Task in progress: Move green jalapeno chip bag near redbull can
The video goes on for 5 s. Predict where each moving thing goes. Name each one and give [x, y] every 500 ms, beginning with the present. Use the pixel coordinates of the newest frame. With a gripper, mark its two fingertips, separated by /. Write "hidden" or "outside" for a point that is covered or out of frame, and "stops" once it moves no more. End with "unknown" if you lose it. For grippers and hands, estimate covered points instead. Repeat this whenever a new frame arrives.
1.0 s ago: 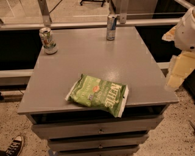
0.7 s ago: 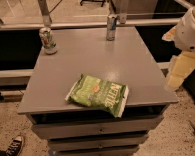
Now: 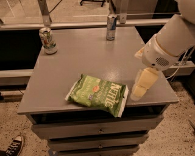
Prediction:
green jalapeno chip bag: [98, 94] [98, 94] [98, 93] [97, 91] [97, 88] [115, 69] [122, 61] [138, 47] [154, 29] [154, 24] [149, 24]
robot gripper with yellow fingers: [135, 98]/[136, 56] [118, 102]/[124, 64] [111, 100]/[117, 71] [110, 95]/[114, 77] [108, 91]/[110, 83] [125, 70]/[127, 64] [131, 61]/[133, 55] [147, 48]/[149, 43] [161, 31]/[162, 27] [160, 26]/[161, 22] [154, 26]/[155, 22]

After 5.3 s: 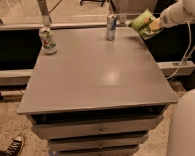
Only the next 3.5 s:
green jalapeno chip bag: [146, 25] [138, 25] [132, 27] [128, 29] [126, 32] [126, 33] stops
robot gripper with yellow fingers: [150, 27]/[151, 23] [142, 27]/[143, 24] [136, 29]/[136, 25] [130, 30]/[131, 26] [126, 32]/[127, 27] [121, 34]/[125, 25] [124, 34]/[130, 25] [133, 33]/[139, 25]

